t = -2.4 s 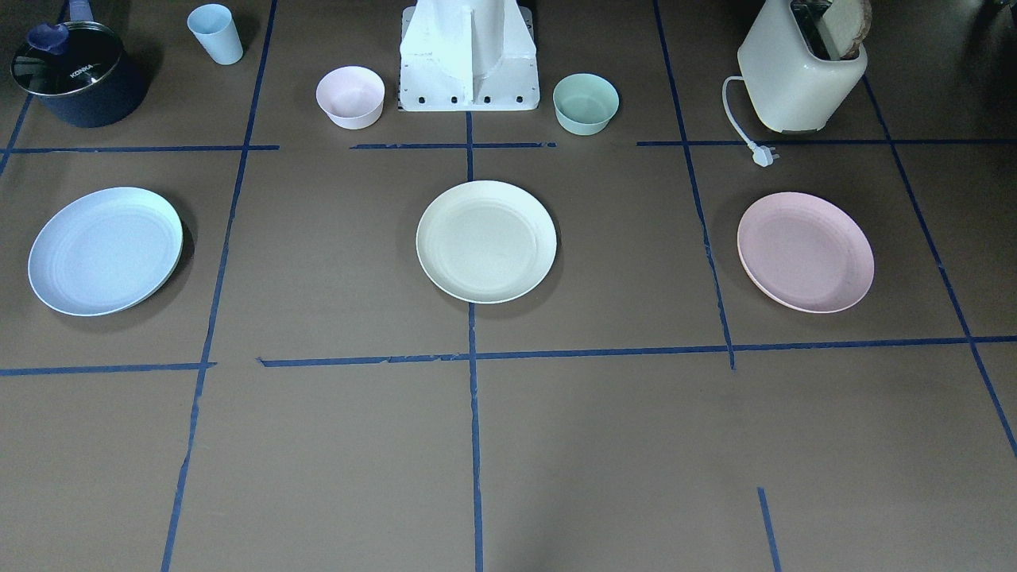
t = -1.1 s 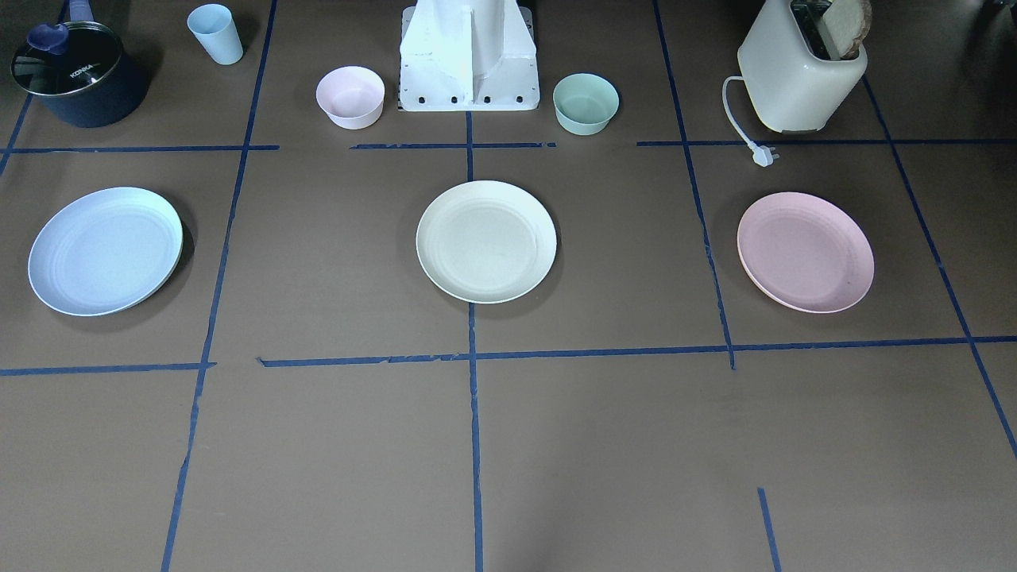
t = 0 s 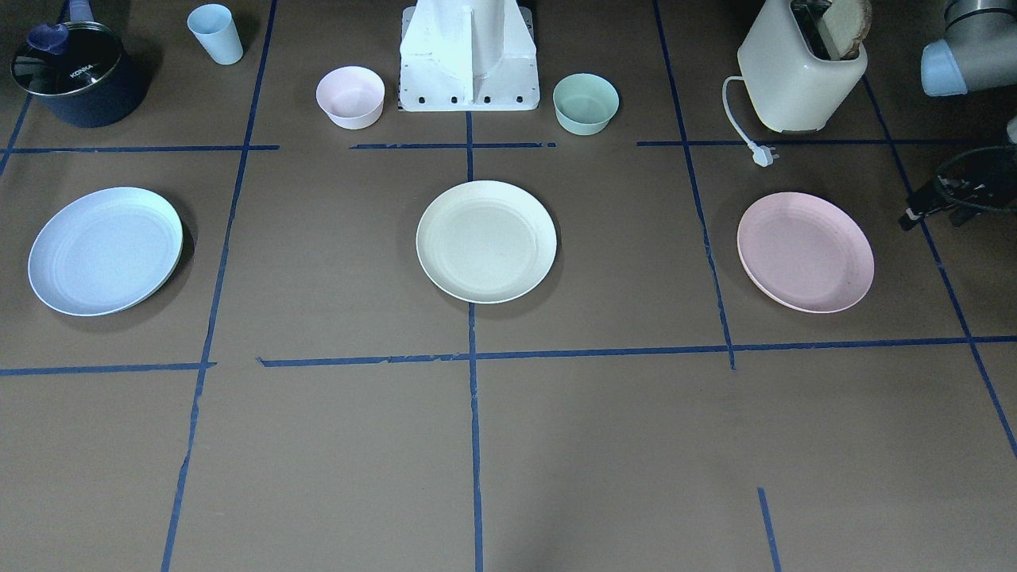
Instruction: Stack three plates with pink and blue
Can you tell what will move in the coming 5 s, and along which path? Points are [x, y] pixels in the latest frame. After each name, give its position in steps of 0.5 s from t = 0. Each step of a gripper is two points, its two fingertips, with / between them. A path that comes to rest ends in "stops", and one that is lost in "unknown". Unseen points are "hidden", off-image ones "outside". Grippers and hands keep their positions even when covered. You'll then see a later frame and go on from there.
pink plate: [806, 251] [803, 249] [800, 248] [800, 244] [812, 232] [753, 226] [671, 223] [589, 220] [557, 213] [530, 207] [503, 200]
robot's left gripper: [950, 224]/[903, 227] [888, 241]/[846, 246] [864, 244]/[837, 247] [843, 237]/[840, 237] [864, 219]/[862, 219] [852, 219]/[850, 220] [761, 204]/[759, 204] [653, 199]/[651, 200] [607, 192]/[605, 193] [586, 183]/[584, 183] [568, 180]/[566, 180]
robot's right gripper: outside outside outside outside outside outside outside [49, 248]/outside [67, 247]/[19, 249] [74, 246]/[28, 247] [74, 246]/[30, 247]

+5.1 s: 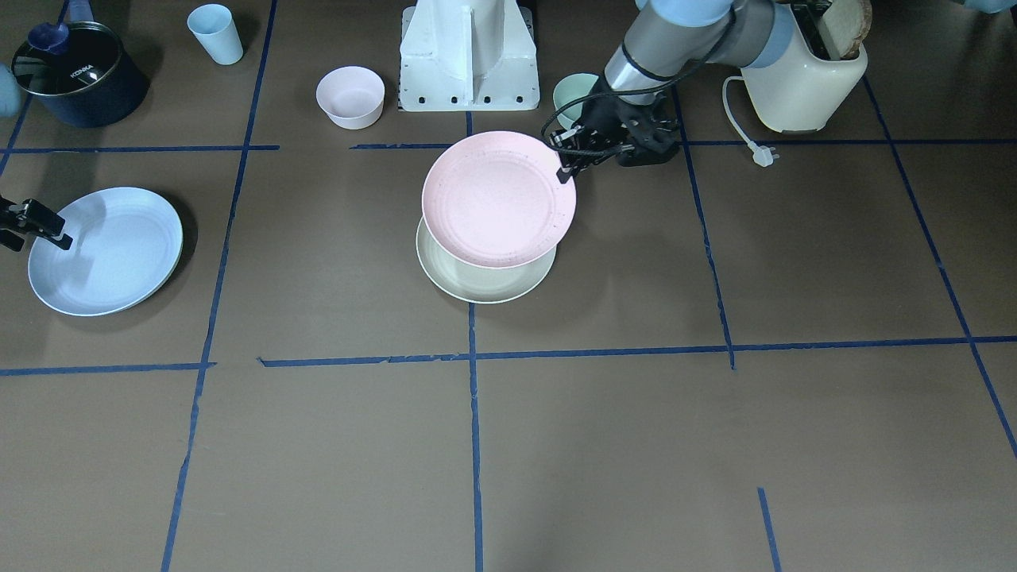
pink plate: [497, 199] [491, 214] [486, 228] [485, 237] stops
light blue plate: [105, 251] [105, 251] [105, 251] [105, 251] [113, 250] [128, 248] [149, 246] [295, 241] [434, 236] [457, 232] [479, 229]
robot's left gripper: [562, 182]/[559, 182] [545, 191]/[542, 191] [552, 190]/[533, 192] [570, 184]/[524, 188] [576, 187]/[530, 191] [616, 193]/[568, 200] [695, 203]/[638, 207] [792, 212]/[731, 212] [893, 209]/[828, 203] [967, 210]/[902, 202] [1009, 215]/[945, 205]
robot's right gripper: [74, 246]/[30, 247] [74, 246]/[30, 247] [74, 245]/[30, 247] [71, 247]/[39, 249] [60, 247]/[55, 247] [45, 236]/[42, 236] [77, 245]/[74, 245] [183, 250]/[180, 250] [364, 228]/[361, 228] [412, 207]/[410, 208] [420, 205]/[410, 206]

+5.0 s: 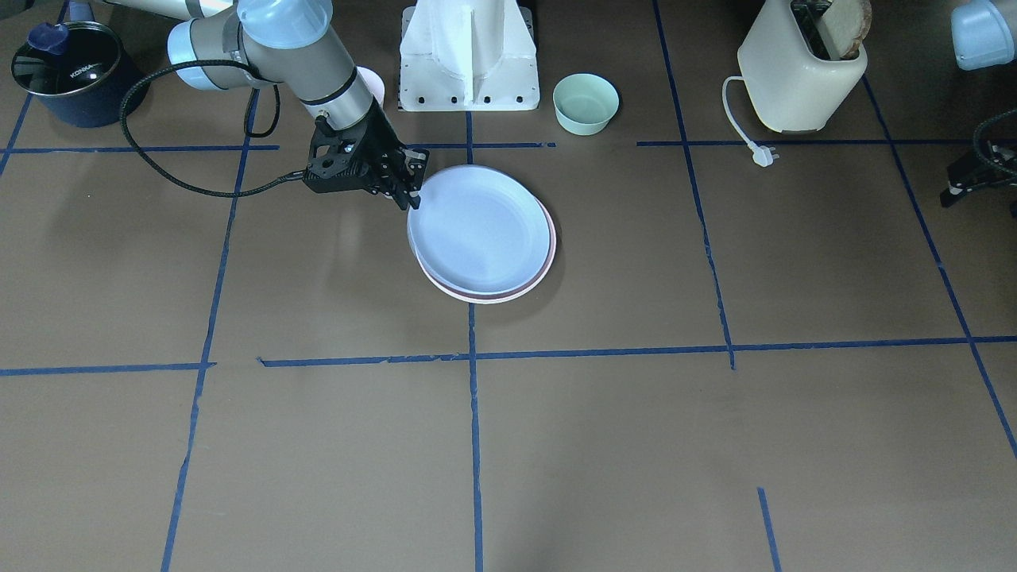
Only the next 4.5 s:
robot's left gripper: [1007, 215]/[943, 205] outside/[961, 206] outside outside stops
robot's right gripper: [418, 206]/[411, 206] [415, 204]/[367, 207] [274, 229]/[210, 233] [51, 236]/outside outside outside outside stops

